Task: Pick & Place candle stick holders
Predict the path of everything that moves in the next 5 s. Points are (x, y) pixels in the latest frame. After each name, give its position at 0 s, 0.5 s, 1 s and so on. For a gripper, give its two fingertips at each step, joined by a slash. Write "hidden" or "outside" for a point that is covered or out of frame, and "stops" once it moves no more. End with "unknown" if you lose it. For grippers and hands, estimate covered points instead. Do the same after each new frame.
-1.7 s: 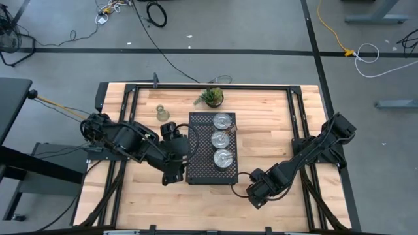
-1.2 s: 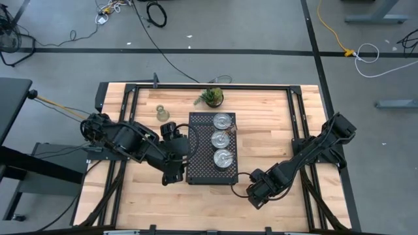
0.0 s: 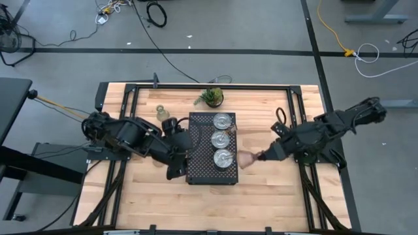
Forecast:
pink glass candlestick holder: (248, 159) (232, 140) (217, 121) (203, 116) (199, 117) (199, 120) (202, 124) (204, 128) stops
robot's right gripper: (258, 160)/(260, 158) (245, 137)/(245, 136) (228, 120)/(230, 117) (211, 118)/(213, 114) (206, 117)/(209, 113) (205, 115)/(208, 111) (203, 126)/(206, 121) (206, 125)/(209, 120) stops

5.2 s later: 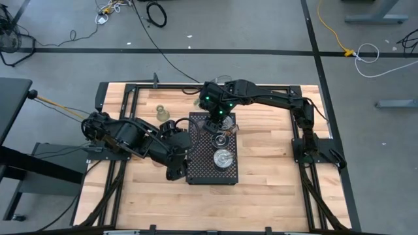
robot's left gripper: (187, 142)/(191, 160) (187, 142)/(191, 160) (187, 142)/(191, 160) (187, 142)/(191, 160) (187, 142)/(191, 160) (187, 143)/(191, 161) (187, 141)/(192, 159) (175, 127)/(183, 140) (156, 113)/(167, 122) (153, 104)/(163, 111) (156, 108)/(166, 114)
robot's right gripper: (206, 127)/(209, 121) (206, 127)/(209, 121) (205, 128)/(208, 122) (203, 127)/(206, 121) (202, 127)/(205, 120) (198, 125)/(202, 117) (203, 117)/(206, 109) (224, 115)/(226, 107) (233, 124)/(233, 114) (229, 117)/(231, 107) (227, 112)/(229, 103)

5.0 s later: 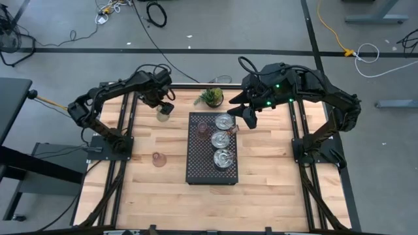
green glass candlestick holder: (162, 114) (163, 114) (164, 116) (165, 119) (166, 119) (166, 119) (166, 119) (167, 119) (167, 119) (166, 120) (168, 125)
robot's left gripper: (156, 108)/(166, 114) (158, 107)/(167, 113) (160, 109)/(165, 111) (162, 103)/(163, 103) (158, 106)/(164, 111) (159, 108)/(167, 115) (158, 116)/(165, 123) (162, 113)/(169, 120) (164, 113)/(170, 118) (164, 114)/(169, 118) (160, 118)/(165, 122)

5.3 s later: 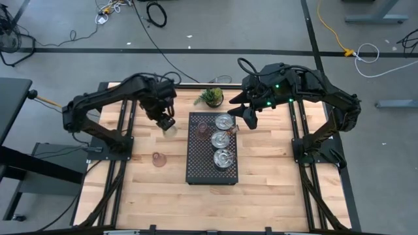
green glass candlestick holder: (169, 129) (178, 135) (187, 140) (196, 146) (195, 146) (195, 146) (195, 145) (195, 145) (195, 145) (195, 145) (198, 143)
robot's left gripper: (162, 122)/(167, 126) (174, 133)/(178, 138) (185, 144)/(189, 148) (188, 138)/(192, 142) (190, 140)/(194, 145) (194, 136)/(199, 143) (199, 134)/(203, 141) (191, 124)/(195, 130) (182, 139)/(186, 146) (188, 142)/(191, 149) (193, 135)/(197, 141)

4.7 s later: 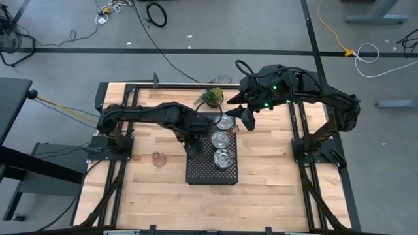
robot's left gripper: (189, 138)/(193, 145) (193, 136)/(196, 143) (190, 136)/(194, 143) (186, 137)/(189, 144) (171, 138)/(175, 145) (152, 147)/(157, 152) (153, 154)/(158, 159) stops

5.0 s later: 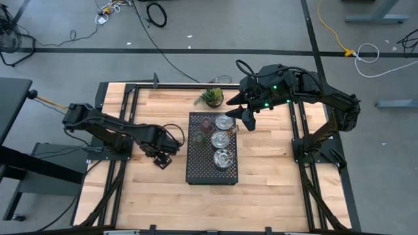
pink glass candlestick holder: (159, 159) (162, 160) (163, 160) (163, 159) (166, 158) (184, 161) (197, 161) (201, 159) stops
robot's left gripper: (152, 153)/(160, 160) (156, 154)/(163, 162) (158, 156)/(162, 161) (157, 159)/(162, 165) (161, 153)/(165, 159) (177, 153)/(181, 159) (189, 154)/(192, 161) (193, 150)/(197, 157) (195, 150)/(198, 157) (195, 150)/(198, 157) (197, 149)/(202, 159)

